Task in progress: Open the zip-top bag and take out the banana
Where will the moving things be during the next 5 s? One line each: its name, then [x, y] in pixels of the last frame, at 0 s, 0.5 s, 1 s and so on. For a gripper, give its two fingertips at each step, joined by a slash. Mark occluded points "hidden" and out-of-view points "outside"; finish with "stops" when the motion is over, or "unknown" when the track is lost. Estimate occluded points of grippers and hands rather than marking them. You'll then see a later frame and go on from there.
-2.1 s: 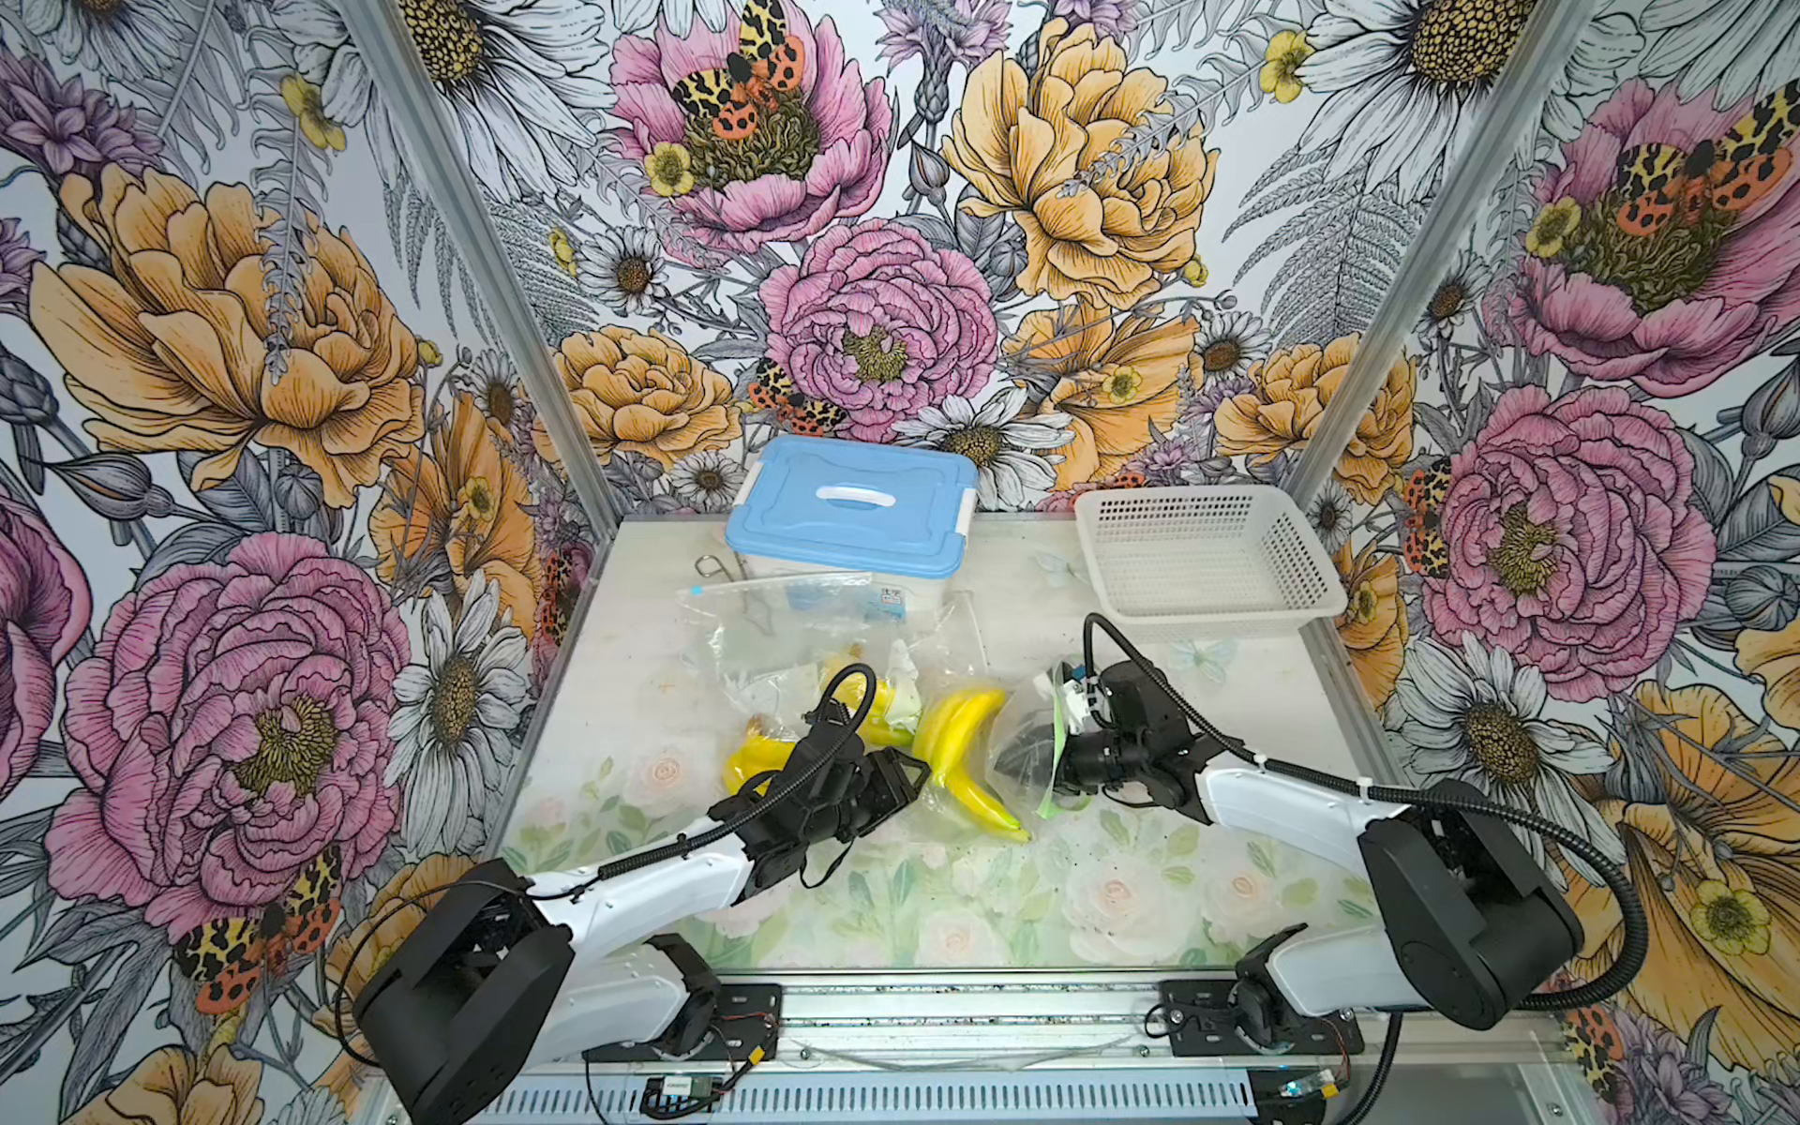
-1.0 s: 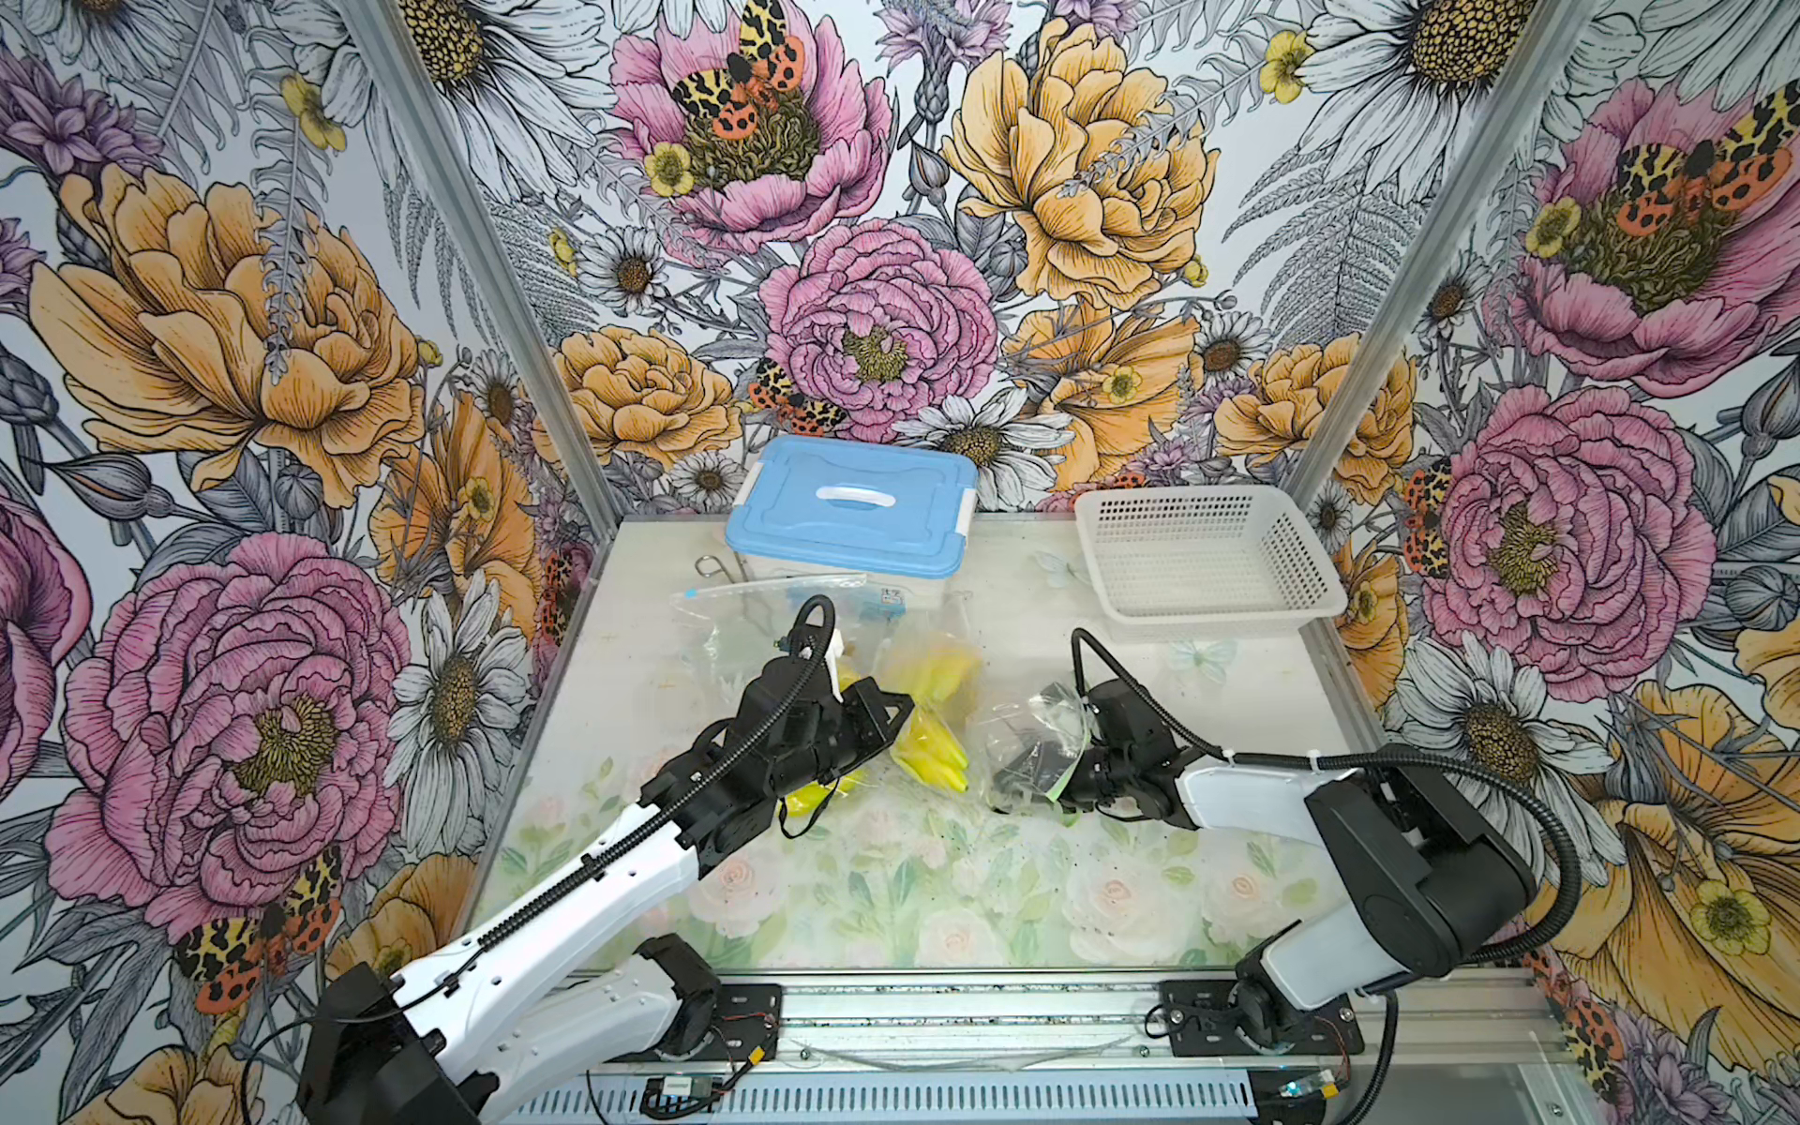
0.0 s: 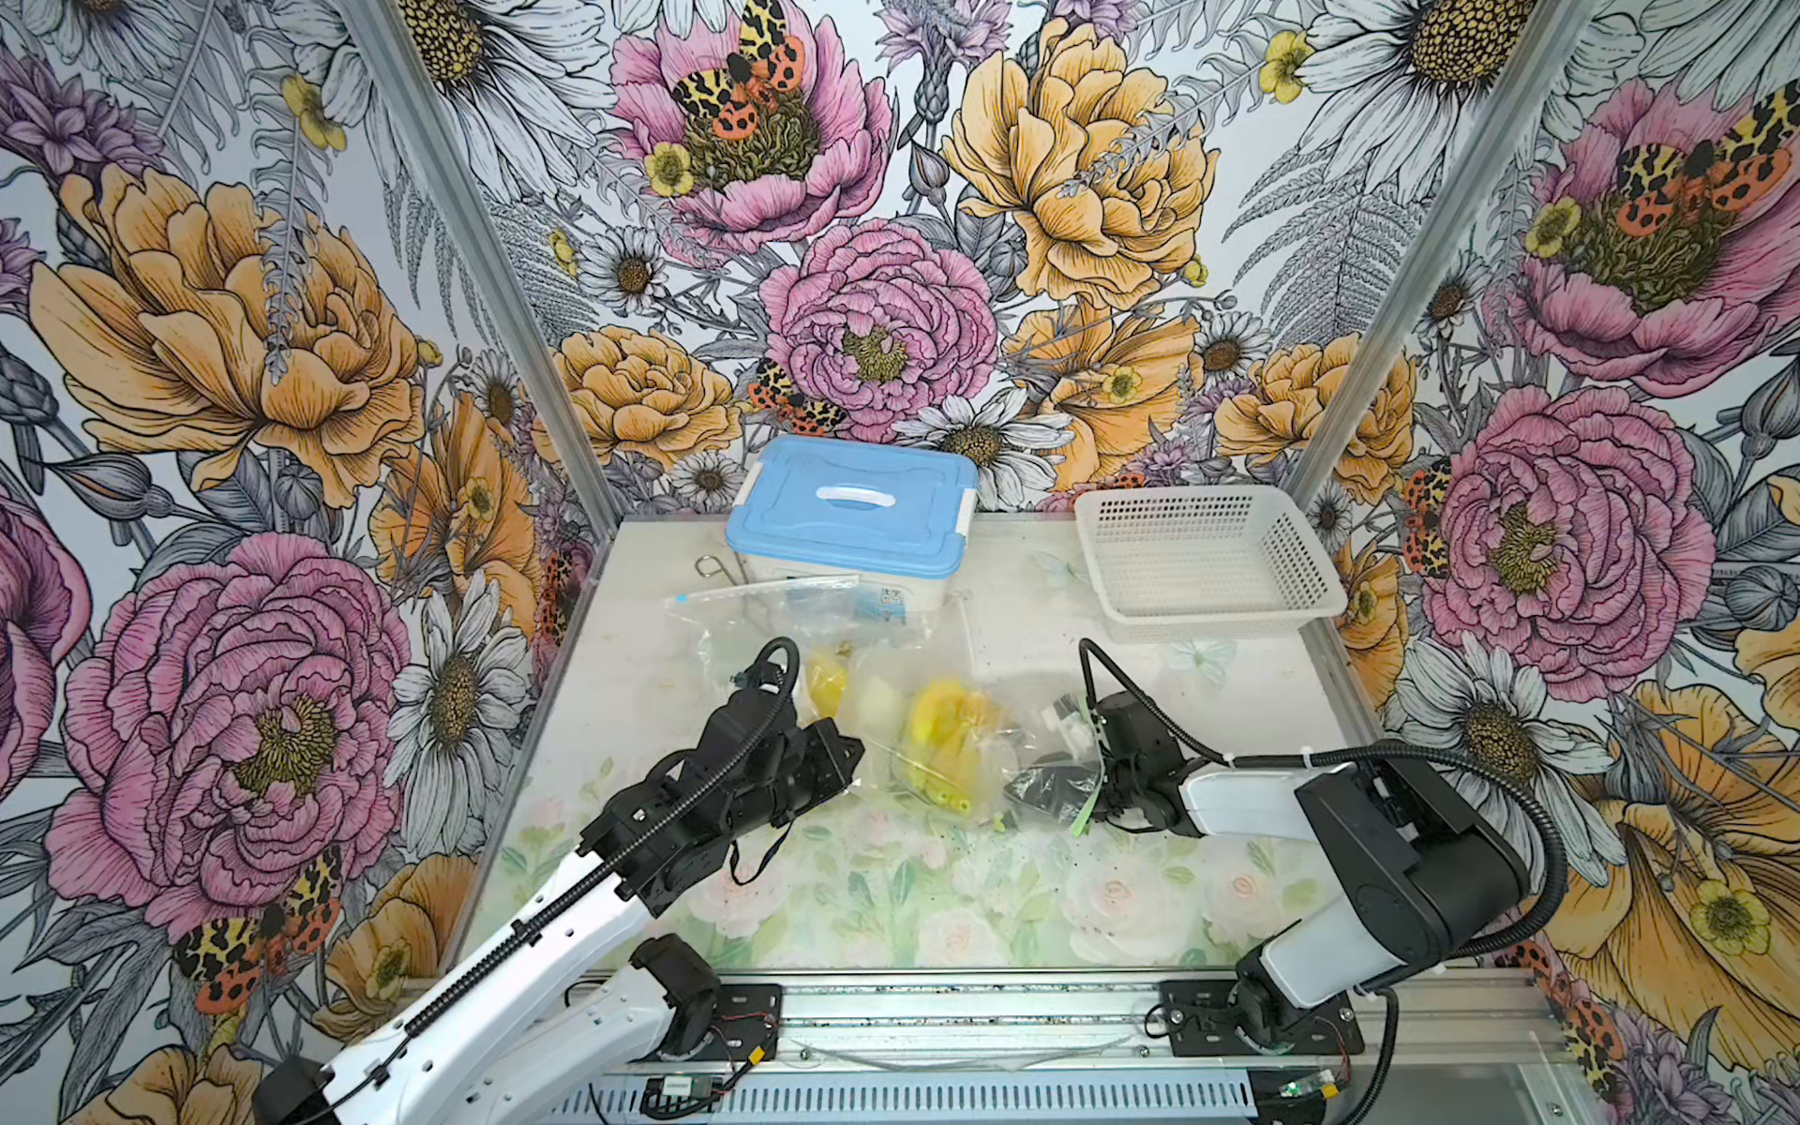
panda-print bag with green zip: [979, 754] [970, 751] [962, 751] [959, 755] [957, 759] [947, 753] [936, 744] [934, 742] [960, 740] [975, 740] [978, 754]
single yellow banana: [939, 782] [939, 785] [948, 785] [943, 791] [938, 797] [928, 794] [921, 786] [925, 785] [969, 777] [1007, 772] [1055, 758]
yellow banana bunch: [945, 728] [937, 731] [934, 737] [929, 734] [924, 732] [913, 729] [902, 724] [900, 723] [926, 721] stops
large clear zip-top bag: [776, 689] [773, 689] [771, 692] [766, 689] [760, 687] [746, 686] [733, 686] stops
robot's left gripper: [862, 748]/[863, 748] [817, 780]/[840, 765] [878, 675]/[905, 663] [913, 730]/[933, 723] [905, 758]/[923, 751] [891, 765]/[907, 757] [893, 771]/[909, 763] [883, 765]/[899, 757] [850, 732]/[869, 719] [840, 723]/[862, 707] [820, 737]/[842, 720]
robot's right gripper: [1006, 791]/[1022, 797] [997, 772]/[1016, 780] [993, 757]/[1015, 767] [980, 753]/[1001, 762] [965, 752]/[990, 762] [945, 746]/[967, 755] [933, 734]/[946, 739] [945, 738]/[953, 740] [995, 735]/[1004, 737] [1030, 732]/[1040, 734] [1092, 715]/[1104, 718]

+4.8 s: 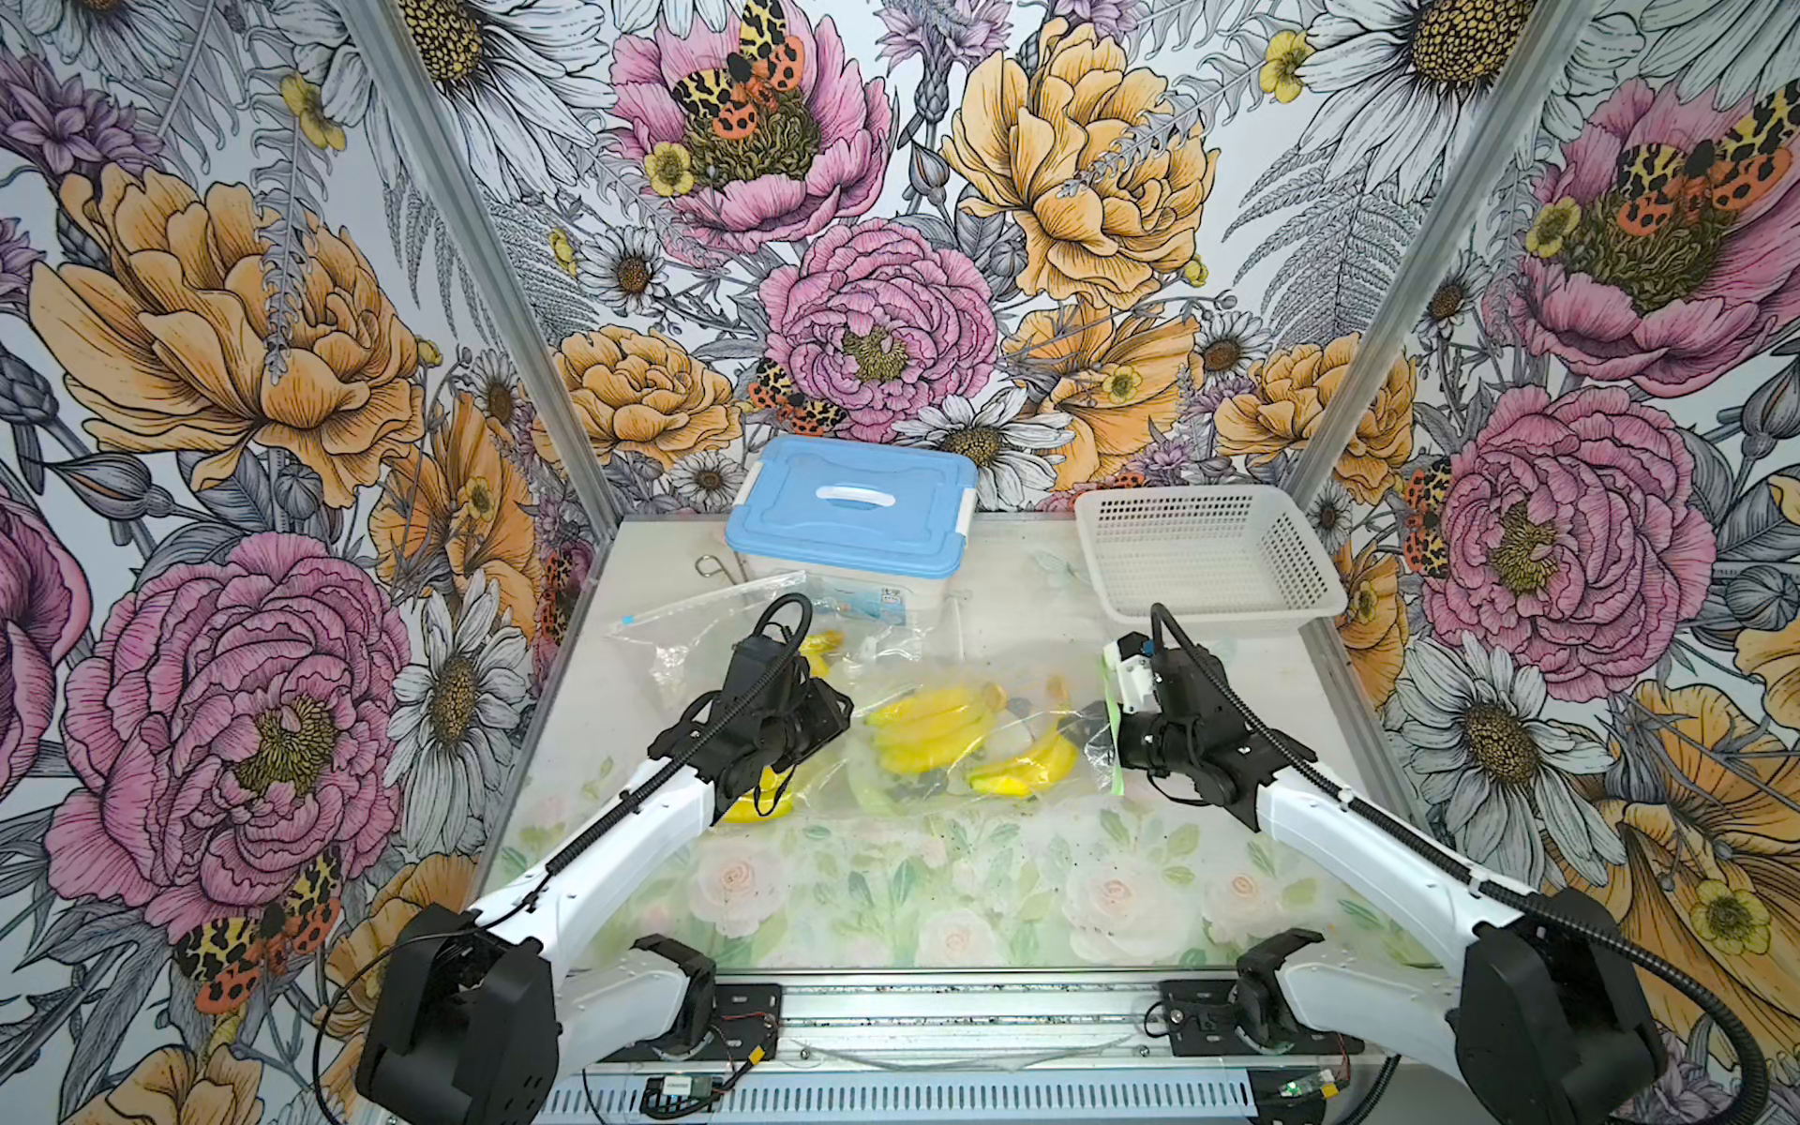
panda-print bag with green zip: [982, 740] [973, 776] [975, 780] [976, 783] [976, 785] [976, 785] [976, 785] [976, 785] [968, 783] [955, 780] [942, 777]
single yellow banana: [1035, 765] [1086, 748] [1147, 620] [1174, 552] [1157, 571] [1156, 582] [1163, 588] stops
yellow banana bunch: [934, 726] [931, 745] [931, 745] [931, 745] [931, 745] [931, 745] [931, 745] [931, 745] [926, 747] [917, 750] [909, 753]
robot's left gripper: [828, 720]/[850, 704] [813, 744]/[835, 727] [811, 744]/[833, 726] [810, 742]/[832, 724] [806, 746]/[828, 728] [809, 744]/[831, 725] [811, 739]/[834, 721] [814, 740]/[837, 722] [814, 751]/[838, 734] stops
robot's right gripper: [1062, 726]/[1073, 729] [1127, 714]/[1140, 718] [1229, 581]/[1244, 587] [1222, 504]/[1236, 511] [1193, 543]/[1207, 550] [1180, 539]/[1206, 552] [1175, 533]/[1198, 545] [1143, 751]/[1152, 757] [1101, 809]/[1108, 816] [1056, 776]/[1061, 783] [992, 751]/[1003, 769]

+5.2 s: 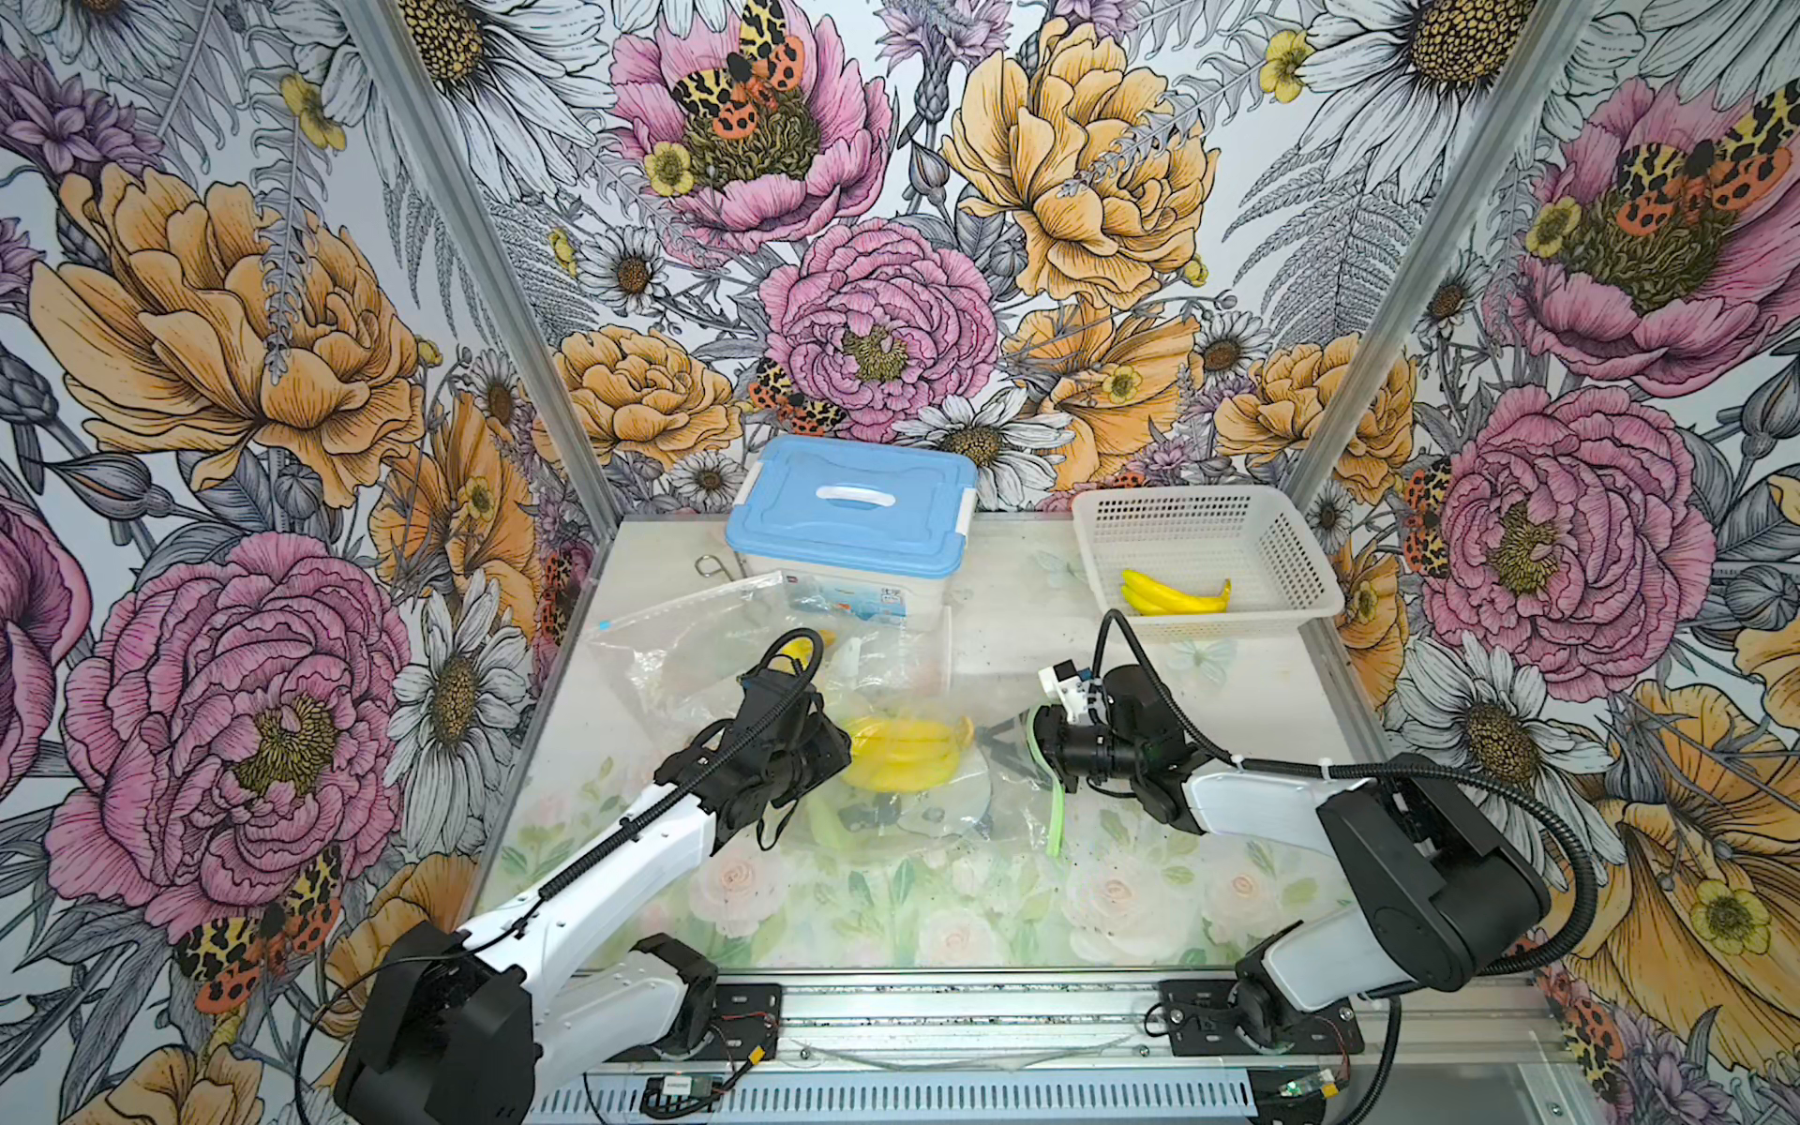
yellow banana bunch: [906, 754] [896, 758] [885, 762] [896, 766] [935, 767] [962, 777] [969, 800] [968, 804] [963, 804] [977, 802] [1013, 782]
robot's right gripper: [981, 738]/[992, 755] [958, 727]/[974, 744] [934, 729]/[953, 742] [939, 744]/[943, 747] [978, 734]/[981, 736] [1034, 764]/[1039, 766] [1017, 776]/[1030, 782] [1016, 788]/[1035, 792] [1009, 798]/[1030, 801] [1015, 798]/[1020, 799] [1066, 796]/[1072, 797]

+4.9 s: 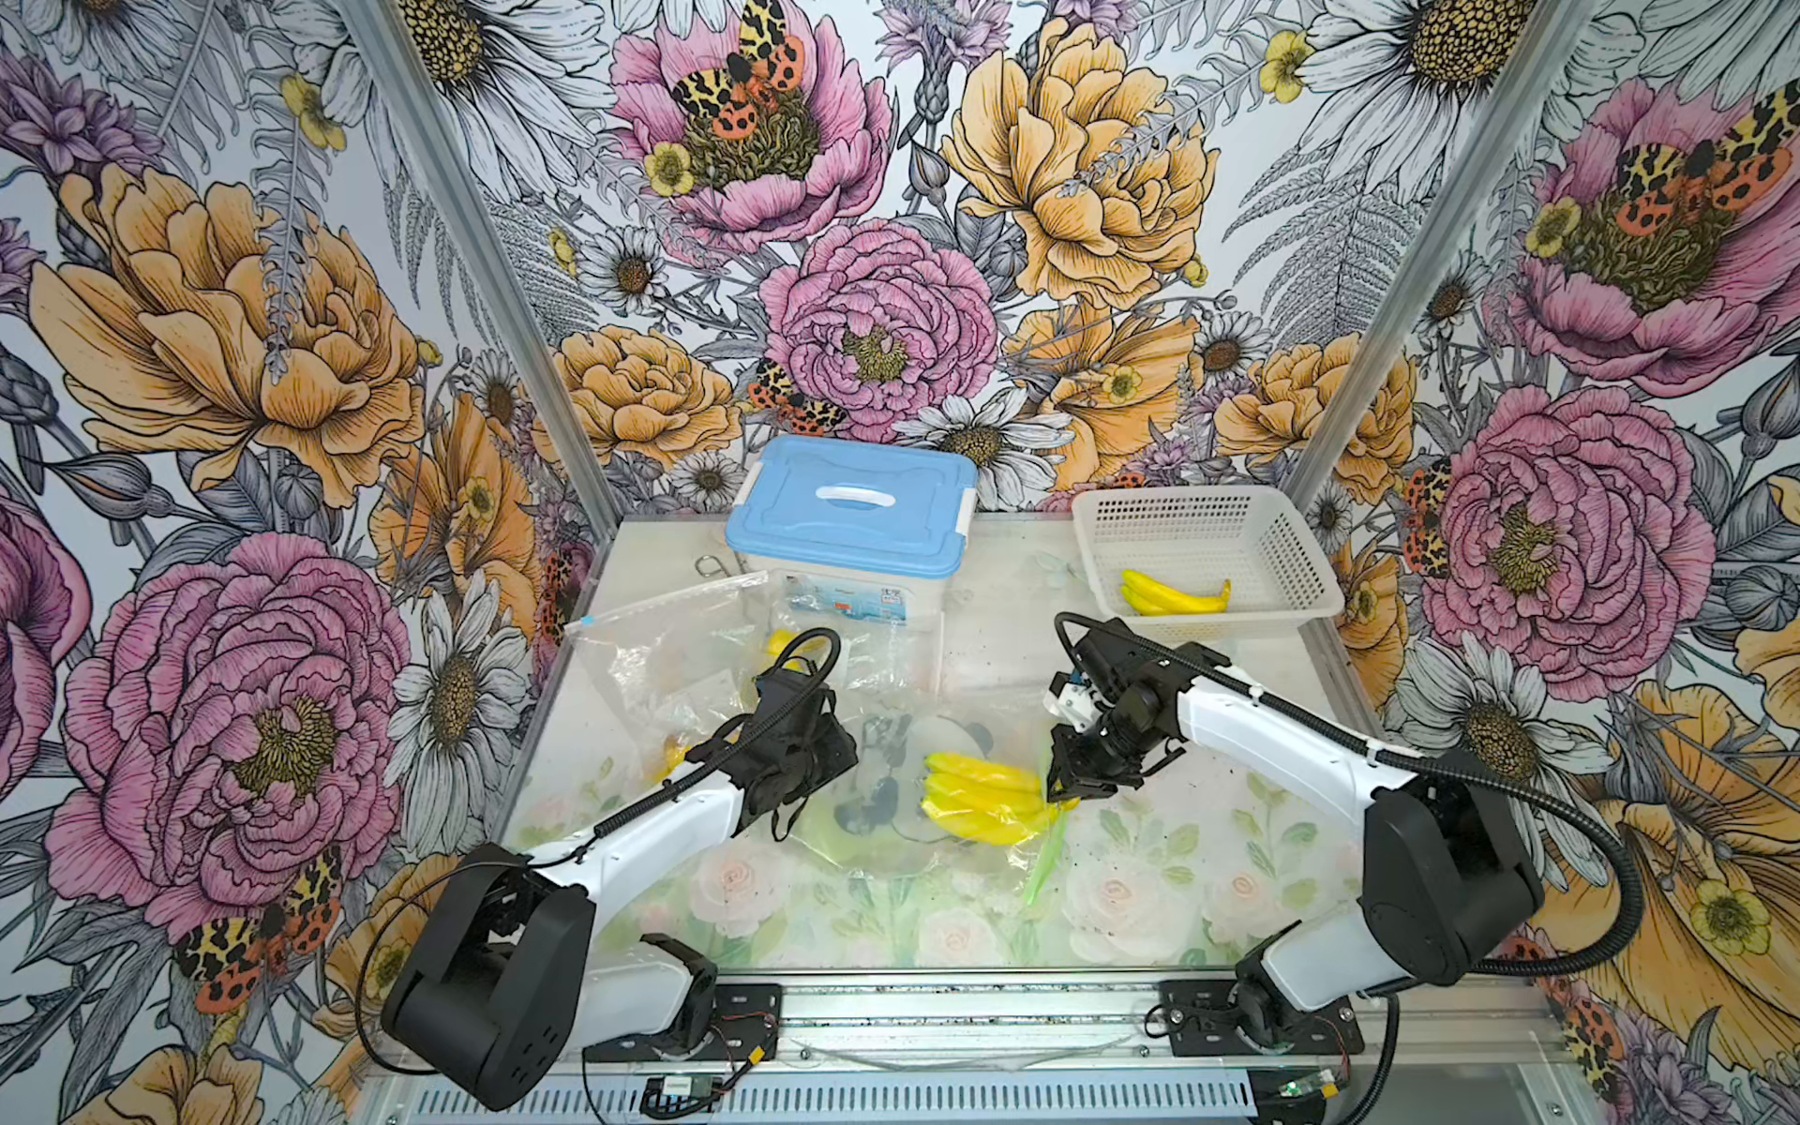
panda-print bag with green zip: [931, 793] [939, 782] [946, 770] [953, 768] [960, 769] [970, 772] [984, 773] [1035, 766] [1140, 747] [1224, 732] [1229, 735]
yellow banana bunch: [993, 799] [1091, 716] [1190, 633] [1192, 585] [1192, 562] [1213, 559] stops
robot's left gripper: [831, 758]/[854, 743] [842, 736]/[868, 724] [851, 718]/[876, 709] [858, 720]/[883, 710] [860, 722]/[885, 712] [873, 725]/[898, 716] [887, 731]/[913, 723] [915, 740]/[941, 733] [903, 700]/[954, 684] [838, 673]/[890, 651] [762, 703]/[813, 673]
robot's right gripper: [1047, 797]/[1053, 797] [1156, 767]/[1163, 766] [1262, 628]/[1270, 626] [1256, 548]/[1263, 547] [1219, 554]/[1252, 554] [1193, 476]/[1230, 487] [1118, 745]/[1150, 762] [1124, 778]/[1125, 779] [1273, 741]/[1274, 742] [1361, 666]/[1424, 697] [1073, 597]/[1129, 600]

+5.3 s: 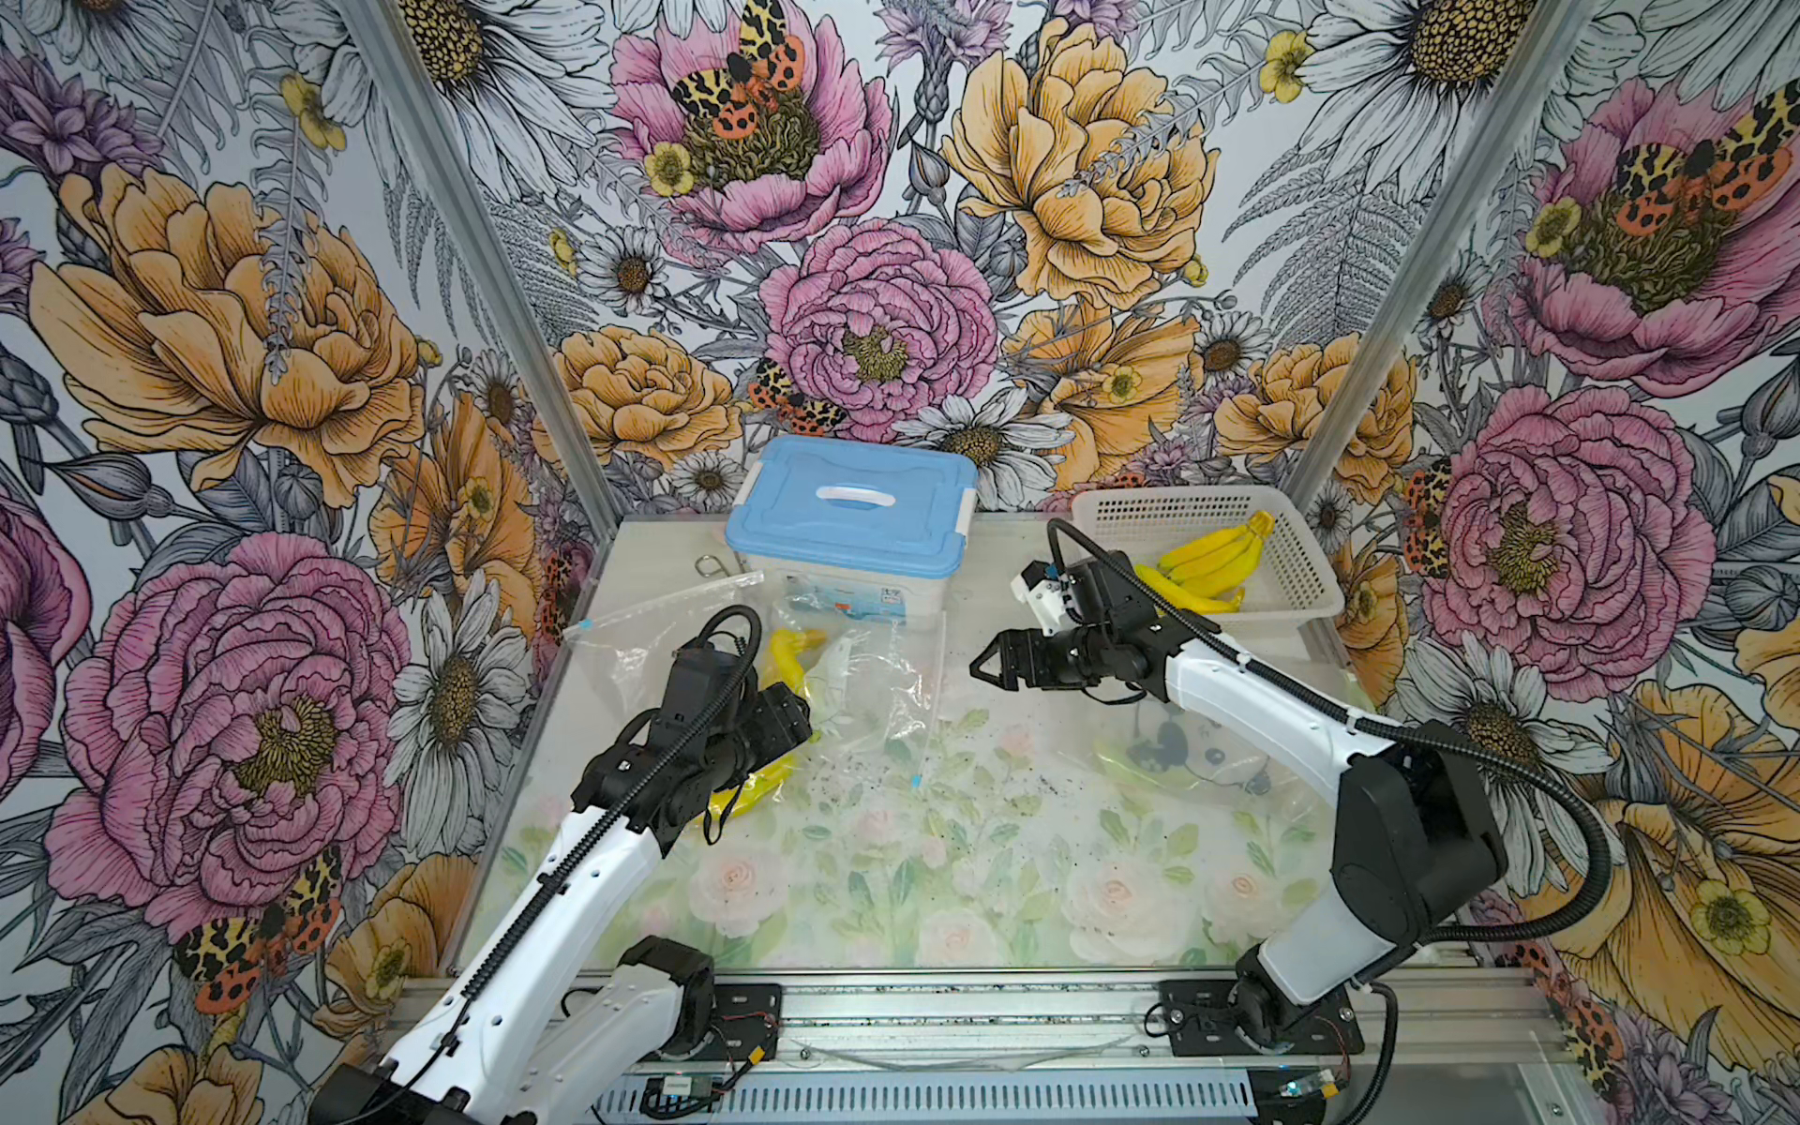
clear zip-top bag with blue slider: [849, 681] [849, 683] [849, 686] [851, 686] [884, 670] [987, 645] [947, 620] [970, 652] [956, 652] [942, 658] [928, 687]
small yellow banana: [793, 669] [793, 672] [793, 678] [795, 676] [848, 670] [1004, 672] [944, 637] [993, 700] [982, 711] [965, 726] [926, 753]
robot's left gripper: [755, 739]/[805, 707] [753, 759]/[803, 726] [740, 769]/[790, 733] [734, 771]/[783, 734] [754, 739]/[812, 722] [804, 686]/[867, 701] [839, 675]/[905, 718] [857, 691]/[928, 750] [775, 653]/[834, 673] [818, 658]/[844, 671] [854, 668]/[856, 669]
robot's right gripper: [973, 668]/[1016, 669] [934, 656]/[964, 660] [916, 649]/[942, 655] [914, 641]/[916, 641] [921, 586]/[922, 587] [963, 538]/[964, 538] [994, 536]/[995, 536] [974, 539]/[975, 540] [977, 525]/[978, 525] [964, 531]/[965, 532] [985, 550]/[1006, 568]

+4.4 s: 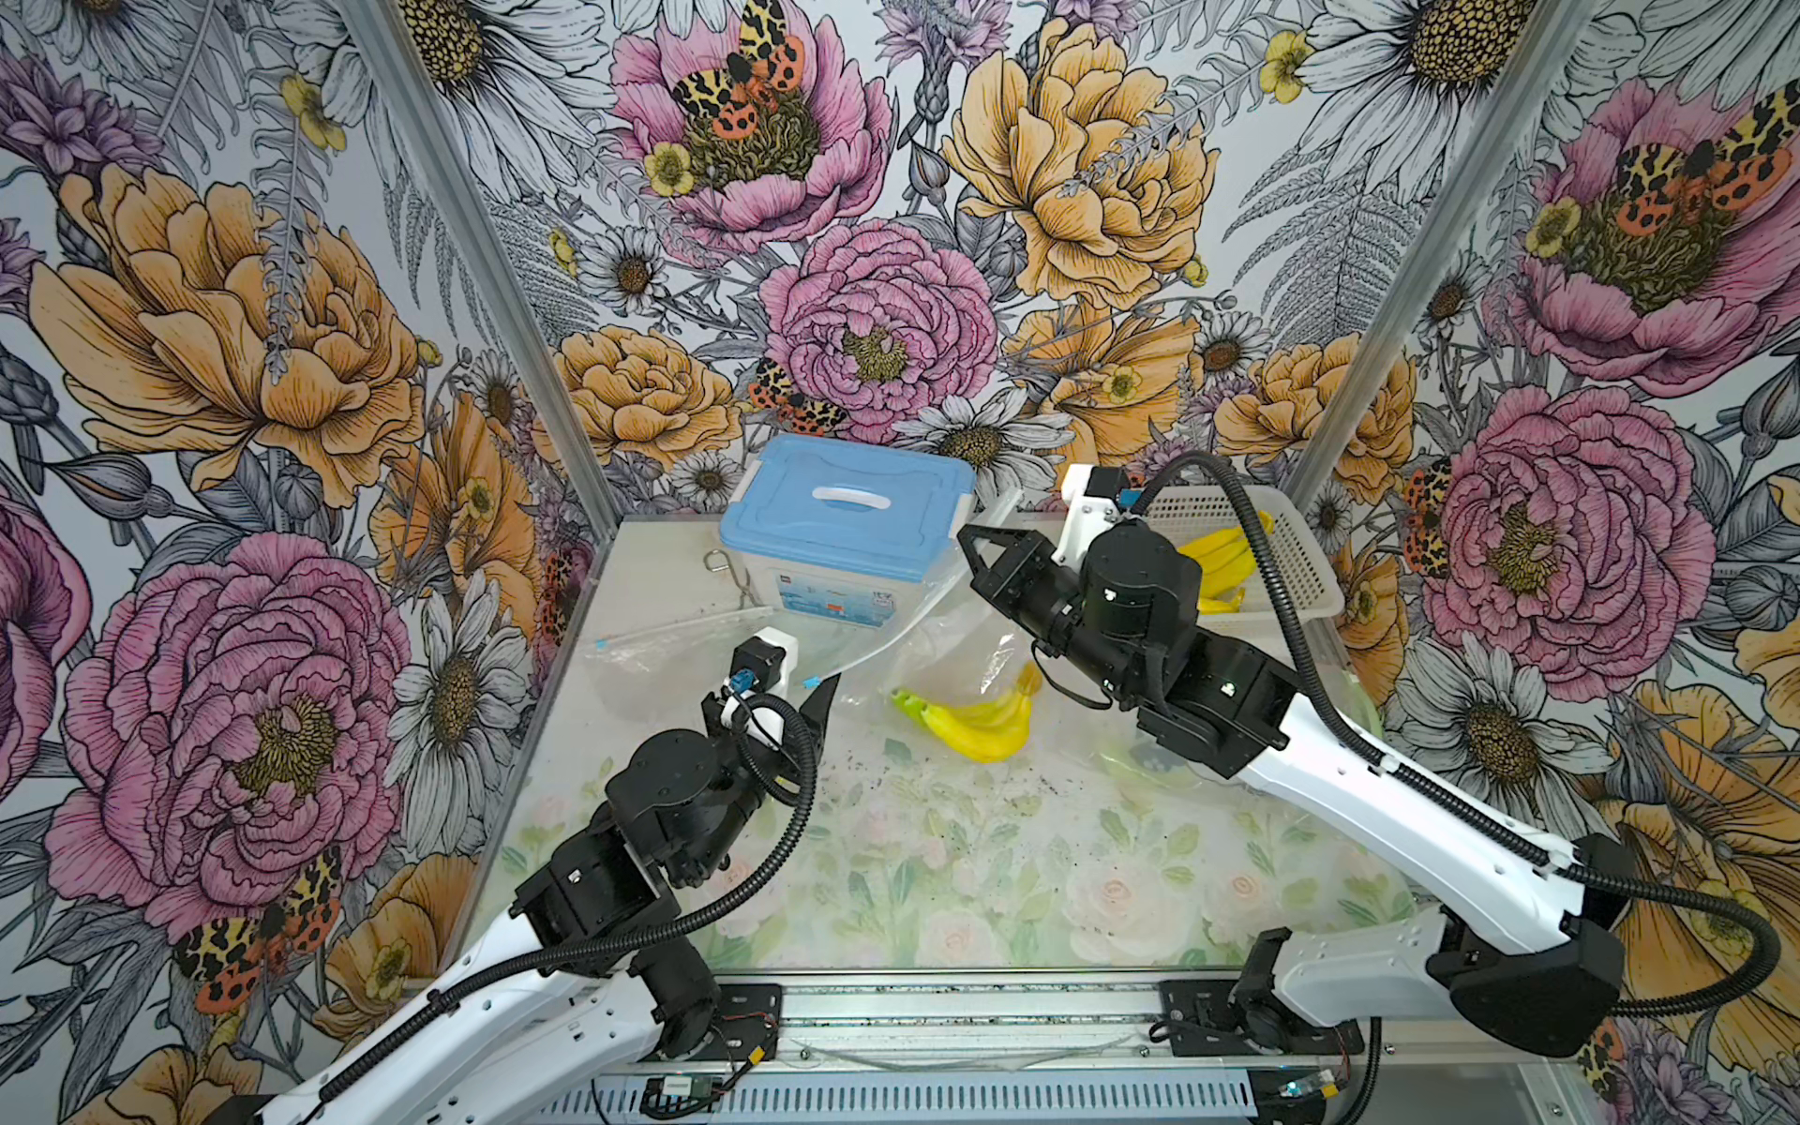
clear zip-top bag with blue slider: [945, 652] [930, 681] [916, 710] [948, 717] [938, 742] stops
small yellow banana: [973, 720] [934, 748] [894, 775] [943, 766] [932, 797] stops
robot's left gripper: [800, 654]/[840, 671] [841, 670]/[842, 671] [889, 680]/[890, 681] [899, 698]/[900, 700] [908, 705]/[909, 706] [916, 702]/[916, 704] [904, 682]/[924, 712] [906, 675]/[918, 696] [916, 688]/[917, 690] [921, 699]/[922, 701] [922, 702]/[922, 703]
robot's right gripper: [964, 531]/[965, 532] [966, 542]/[976, 551] [1040, 651]/[1073, 613] [971, 662]/[974, 640] [954, 697]/[953, 638] [945, 698]/[944, 667] [947, 684]/[947, 682] [956, 687]/[956, 686] [946, 714]/[945, 682] [919, 704]/[918, 680] [918, 695]/[918, 688]

